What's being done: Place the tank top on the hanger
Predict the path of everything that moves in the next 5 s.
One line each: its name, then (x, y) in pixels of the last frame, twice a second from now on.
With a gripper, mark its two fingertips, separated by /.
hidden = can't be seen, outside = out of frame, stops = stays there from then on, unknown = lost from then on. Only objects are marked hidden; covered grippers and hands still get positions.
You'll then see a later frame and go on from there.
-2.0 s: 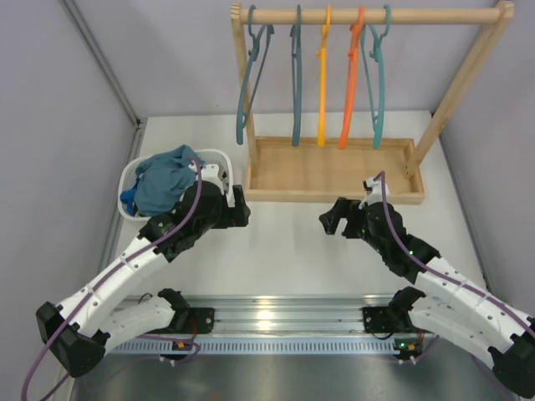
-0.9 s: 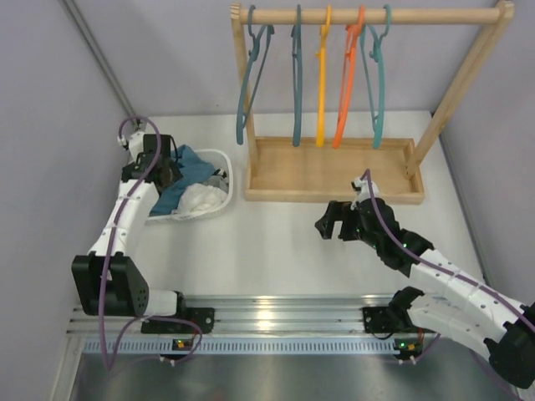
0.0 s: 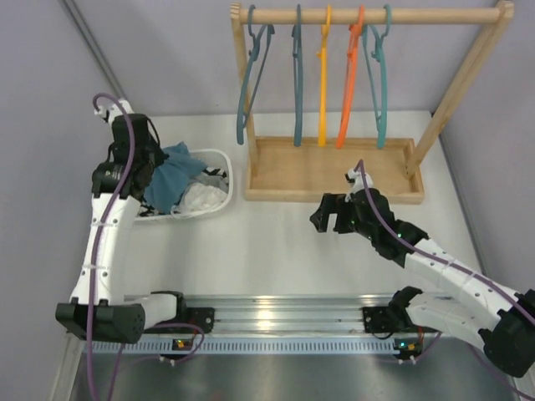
blue tank top: (171, 175) (162, 149) (184, 167) (225, 208) (263, 236) (277, 249) stops
robot's left gripper: (154, 153)/(154, 153) (135, 95)/(135, 95) (176, 121)/(176, 121) (237, 177)/(237, 177) (293, 223)/(293, 223) (275, 260)/(291, 263) (219, 240)/(234, 232) (208, 242)/(221, 232) (217, 243)/(226, 235) (222, 239)/(222, 239) (214, 242)/(228, 233)
robot's right gripper: (312, 217)/(338, 215) (307, 210)/(334, 208) (307, 211)/(333, 208) (306, 212)/(332, 209) (310, 211)/(337, 208) (306, 225)/(333, 222) (289, 227)/(311, 221) (268, 215)/(285, 207) (253, 208)/(268, 199) (259, 207)/(268, 202) (265, 204)/(266, 204)

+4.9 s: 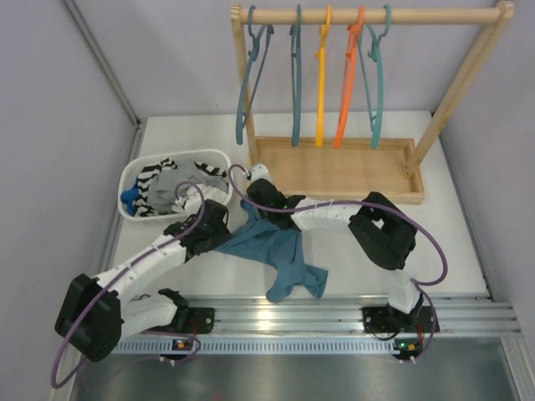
blue tank top: (277, 249) (277, 249) (276, 249) (274, 251) (271, 253) (271, 253) (270, 252) (270, 240) (265, 215) (275, 220) (288, 236)
robot's left gripper: (216, 240)/(227, 234) (215, 247)/(228, 238) (223, 243)/(223, 243) (214, 248)/(214, 248) (209, 256)/(209, 256) (209, 257)/(209, 257) (213, 233)/(213, 233) (223, 196)/(223, 196) (224, 127)/(224, 127) (236, 163)/(236, 163) (253, 244)/(253, 244)
robot's right gripper: (265, 204)/(265, 204) (269, 207)/(269, 206) (265, 206)/(269, 204) (254, 211)/(263, 206) (253, 213)/(267, 205) (247, 209)/(258, 203) (260, 211)/(261, 210) (273, 205)/(273, 205) (300, 165)/(300, 165) (327, 162)/(328, 162) (333, 241)/(334, 241)

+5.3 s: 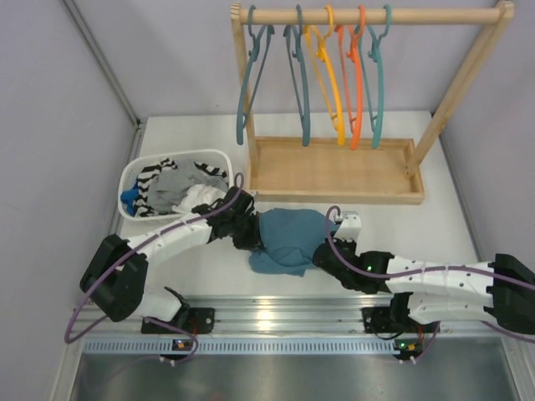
teal plastic hanger: (375, 78) (375, 78) (375, 78) (375, 78) (375, 78) (375, 78) (376, 78) (382, 76) (383, 74) (384, 72) (386, 70)
robot's left gripper: (264, 249)/(264, 249) (255, 242)/(271, 241) (245, 237)/(262, 236) stops
robot's right gripper: (329, 247)/(330, 247) (313, 244)/(336, 243) (276, 207)/(302, 197) (329, 101)/(364, 99) (391, 72)/(422, 75) (372, 75)/(394, 76) (370, 82)/(385, 82) (381, 84)/(392, 84) (382, 92)/(388, 92) (386, 90)/(389, 90) (388, 85)/(391, 85)

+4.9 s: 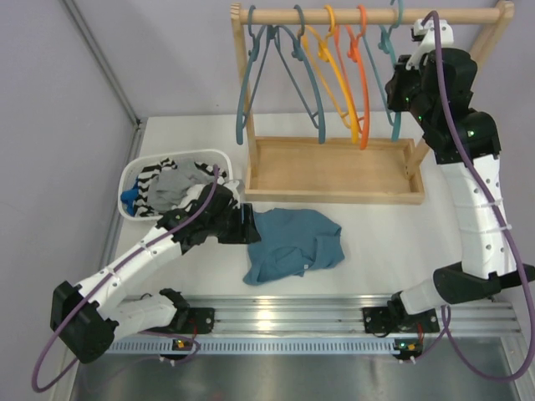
blue tank top: (292, 244) (292, 244) (292, 244) (289, 242) (289, 242) (288, 241) (288, 241) (288, 241) (287, 239) (285, 239) (282, 240)
teal plastic hanger: (385, 70) (391, 94) (398, 131) (353, 209) (336, 239) (336, 250) (333, 263) (326, 272) (320, 270) (309, 267) (292, 266)
robot's left gripper: (244, 239)/(260, 239) (243, 240)/(259, 240) (242, 240)/(259, 240) (233, 260)/(250, 257) (243, 267)/(258, 267) (246, 271)/(260, 272) (251, 274)/(255, 275) (255, 271)/(255, 271) (255, 269)/(255, 269) (253, 260)/(253, 260) (250, 256)/(250, 256)
robot's right gripper: (388, 85)/(391, 85) (394, 91)/(397, 90) (401, 148)/(404, 148) (358, 227)/(361, 226) (348, 252)/(350, 251) (350, 260)/(352, 259) (351, 274)/(353, 273) (347, 287)/(349, 286) (338, 281)/(339, 279) (328, 281)/(329, 280) (312, 280)/(313, 279)

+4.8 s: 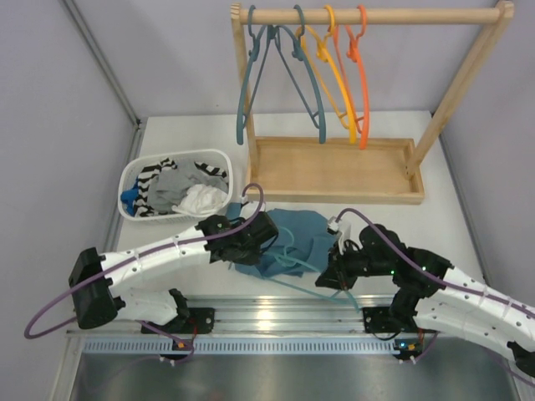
blue tank top: (283, 240) (280, 240) (277, 241) (276, 241) (275, 241) (275, 241) (275, 242) (274, 244) stops
teal plastic hanger: (296, 267) (283, 263) (273, 262) (273, 262) (273, 262) (272, 262) (269, 259) (265, 261) (262, 264) stops
robot's left gripper: (250, 257)/(250, 257) (248, 254)/(251, 254) (245, 248)/(264, 251) (258, 240)/(274, 243) (261, 242)/(272, 245) (262, 243)/(263, 244) (261, 240)/(261, 240) (256, 244)/(257, 245) (255, 248)/(255, 248) (255, 249)/(255, 249) (251, 245)/(251, 245)
robot's right gripper: (316, 282)/(317, 281) (300, 276)/(301, 274) (291, 273)/(292, 272) (291, 273)/(292, 272) (290, 274)/(291, 272) (289, 274)/(291, 271) (298, 260)/(314, 251) (306, 251)/(320, 248) (299, 249)/(312, 246) (298, 255)/(310, 251) (313, 256)/(314, 256)

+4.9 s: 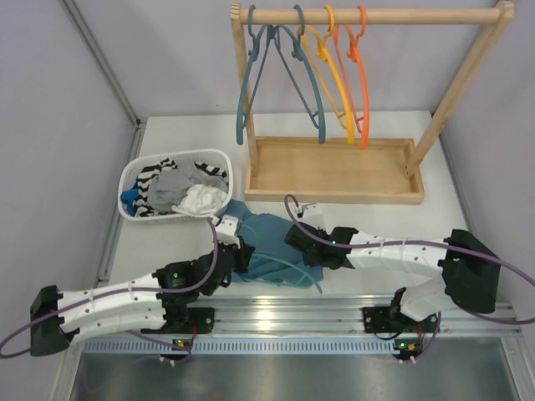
teal plastic hanger: (261, 263) (258, 257) (258, 256) (260, 256) (264, 252) (266, 249) (266, 246) (269, 246) (270, 247) (275, 247) (278, 247)
robot's left gripper: (252, 246)/(253, 246) (241, 241)/(241, 241) (240, 240)/(241, 240) (243, 240)/(243, 240) (250, 238)/(251, 238) (256, 234)/(257, 234) (251, 229)/(252, 229) (257, 228)/(258, 228) (266, 230)/(267, 230) (271, 227)/(272, 227) (272, 225)/(273, 225)
robot's right gripper: (310, 255)/(311, 254) (324, 263)/(324, 263) (327, 264)/(327, 264) (320, 262)/(321, 262) (304, 251)/(305, 250) (299, 246)/(300, 246) (307, 245)/(307, 245) (306, 240)/(306, 239) (312, 244)/(325, 241) (298, 247)/(314, 237) (284, 241)/(295, 228)

